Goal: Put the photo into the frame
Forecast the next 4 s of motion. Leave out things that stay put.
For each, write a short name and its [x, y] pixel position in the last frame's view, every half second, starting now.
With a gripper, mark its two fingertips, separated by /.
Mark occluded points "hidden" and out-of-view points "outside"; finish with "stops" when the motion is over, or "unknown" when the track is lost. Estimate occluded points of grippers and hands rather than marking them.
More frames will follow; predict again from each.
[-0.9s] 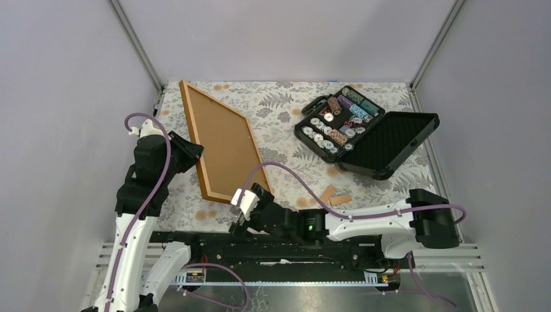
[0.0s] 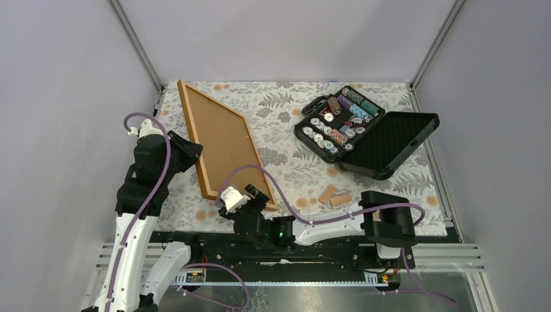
wooden picture frame with photo: [226, 150] [231, 149] [232, 136] [226, 125] [215, 119] [215, 117] [216, 117] stops
robot's left gripper: [196, 149]/[200, 145] [193, 145]/[203, 135] [166, 127]/[188, 114] [163, 129]/[185, 116] [168, 131]/[190, 117] [175, 131]/[198, 118] [179, 130]/[202, 118] [194, 131]/[216, 122] [193, 111]/[213, 107]
robot's right gripper: [234, 197]/[250, 184] [244, 192]/[248, 187] [257, 170]/[261, 165] [249, 160]/[252, 157] [254, 129]/[256, 130] [254, 121]/[258, 122] [256, 122]/[264, 123] [274, 122]/[294, 120] [290, 127]/[314, 119]

